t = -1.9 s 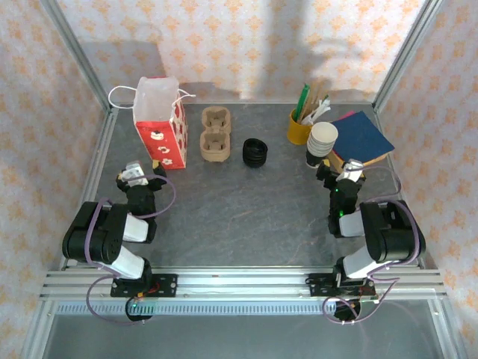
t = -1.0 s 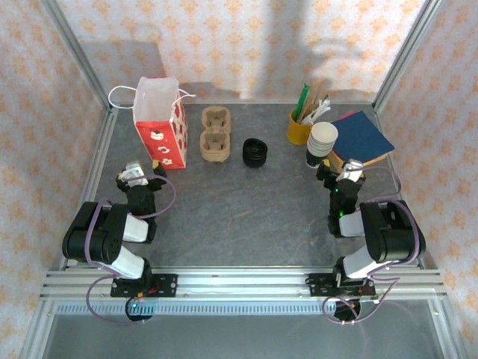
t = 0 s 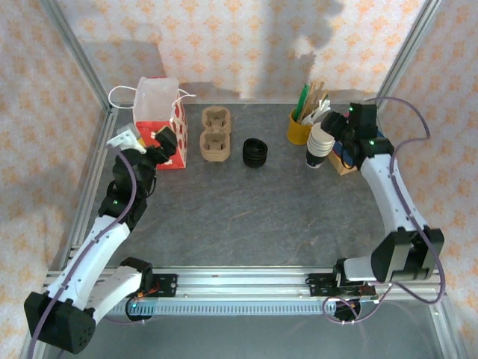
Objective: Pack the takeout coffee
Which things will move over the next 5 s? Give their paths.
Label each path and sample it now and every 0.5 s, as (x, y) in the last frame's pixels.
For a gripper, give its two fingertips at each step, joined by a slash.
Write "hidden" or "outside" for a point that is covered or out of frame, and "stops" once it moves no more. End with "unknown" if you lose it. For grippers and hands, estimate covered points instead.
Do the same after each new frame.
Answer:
black paper cup: (322, 138) (322, 138) (322, 132) (323, 126) (317, 120) (276, 152) (250, 184) (246, 192) stops
robot's left gripper: (142, 140)/(165, 128) (163, 146)/(189, 139) (164, 147)/(190, 141) (165, 149)/(190, 142) (165, 149)/(190, 142) (167, 150)/(193, 143) (167, 150)/(193, 143) (168, 150)/(194, 144) (172, 149)/(197, 143) (194, 141)/(217, 139) (223, 138)/(244, 136)
robot's right gripper: (330, 121)/(347, 133) (330, 138)/(340, 143) (331, 139)/(335, 141) (334, 134)/(334, 134) (347, 114)/(347, 114) (283, 157)/(283, 157) (261, 177)/(261, 177) (259, 185)/(262, 185) (255, 179)/(264, 180) (278, 153)/(288, 156) (291, 155)/(300, 161)

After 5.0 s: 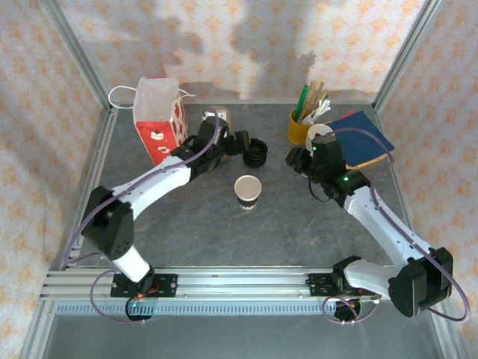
black plastic lid: (255, 148) (255, 148) (255, 148) (255, 148) (256, 148) (257, 148) (258, 141) (243, 133) (232, 136) (232, 156) (235, 156)
robot's left gripper: (223, 138)/(244, 136) (236, 144)/(252, 141) (240, 145)/(251, 142) (242, 146)/(250, 144) (242, 147)/(249, 146) (244, 147)/(247, 146) (246, 141)/(248, 140) (241, 124)/(241, 124) (217, 135)/(218, 135) (220, 150)/(220, 150) (223, 148)/(223, 148)
robot's right gripper: (291, 155)/(300, 161) (291, 155)/(299, 160) (291, 155)/(300, 160) (291, 155)/(300, 161) (291, 155)/(300, 160) (291, 155)/(300, 160) (292, 152)/(302, 157) (291, 135)/(303, 132) (254, 162)/(261, 149) (250, 172)/(255, 158) (249, 172)/(253, 161)

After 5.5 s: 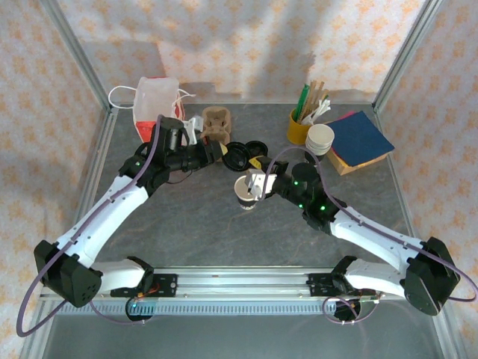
black plastic lid: (237, 156) (236, 156) (235, 150) (234, 143) (236, 141) (248, 160) (256, 176) (255, 183) (252, 184) (250, 185) (249, 186)
robot's left gripper: (224, 150)/(224, 150) (223, 150)/(224, 150) (223, 149)/(223, 149) (214, 148)/(222, 142) (178, 135)/(191, 128) (190, 150)/(202, 145) (205, 162)/(218, 157) stops
robot's right gripper: (248, 168)/(251, 161) (247, 167)/(249, 160) (248, 165)/(248, 164) (247, 164)/(247, 164) (247, 145)/(247, 145) (266, 158)/(266, 158) (267, 183)/(267, 183) (266, 189)/(266, 189) (265, 188)/(267, 192) (261, 191)/(264, 195) (265, 177)/(272, 182)

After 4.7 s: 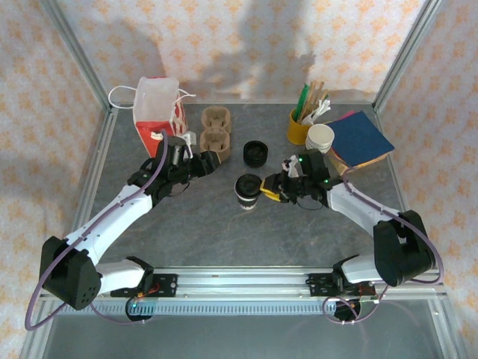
robot's left gripper: (205, 163)/(217, 158) (205, 165)/(217, 161) (205, 165)/(217, 161) (205, 165)/(217, 161) (205, 166)/(218, 161) (218, 177)/(234, 173) (225, 180)/(241, 177) (226, 186)/(241, 183) (226, 187)/(241, 184) (228, 186)/(242, 184) (227, 180)/(242, 179)
robot's right gripper: (261, 188)/(266, 193) (263, 177)/(270, 182) (255, 176)/(262, 179) (252, 177)/(259, 181) (253, 176)/(260, 180) (257, 176)/(267, 180) (257, 180)/(268, 184) (256, 182)/(266, 186) (257, 184)/(267, 188) (257, 183)/(268, 188) (256, 173)/(270, 178)

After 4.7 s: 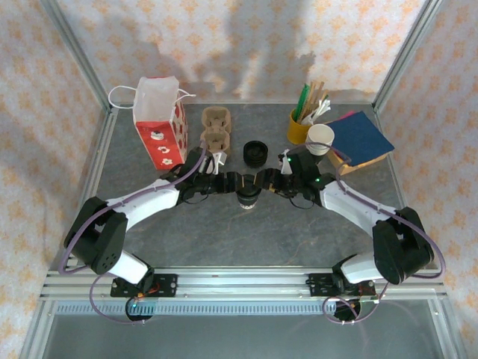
robot's left gripper: (227, 184)/(242, 182) (222, 174)/(238, 172) (179, 157)/(196, 151) (179, 163)/(196, 157) (179, 165)/(196, 158) (179, 166)/(196, 160) stops
robot's right gripper: (256, 182)/(270, 187) (256, 171)/(271, 175) (239, 174)/(259, 172) (240, 184)/(263, 179) (238, 186)/(260, 180) stops

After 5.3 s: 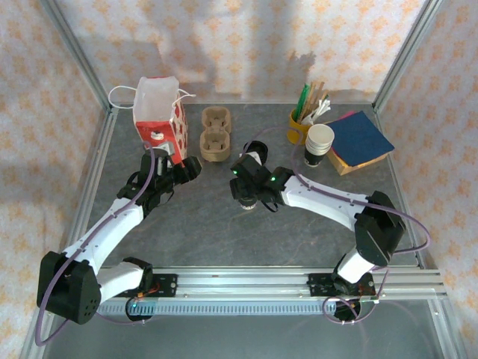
black paper cup: (248, 193) (248, 193) (248, 193) (259, 190) (300, 182) (329, 180) (347, 179) stops
black plastic lid: (248, 187) (248, 187) (248, 188) (259, 184) (302, 176) (332, 174) (351, 173) stops
robot's left gripper: (180, 170)/(197, 163) (180, 170)/(197, 163) (180, 171)/(197, 164) (180, 171)/(197, 164) (180, 172)/(197, 164) (181, 171)/(197, 164) (183, 169)/(199, 162) (183, 167)/(198, 160) (184, 161)/(200, 154) (196, 158)/(211, 151) (200, 153)/(210, 146)
robot's right gripper: (238, 187)/(259, 181) (237, 188)/(259, 182) (240, 188)/(260, 183) (251, 184)/(270, 180) (293, 173)/(313, 175) (330, 168)/(349, 176) (344, 167)/(363, 178) (342, 163)/(367, 177) (342, 130)/(365, 146) (283, 145)/(298, 154) (260, 157)/(275, 165)

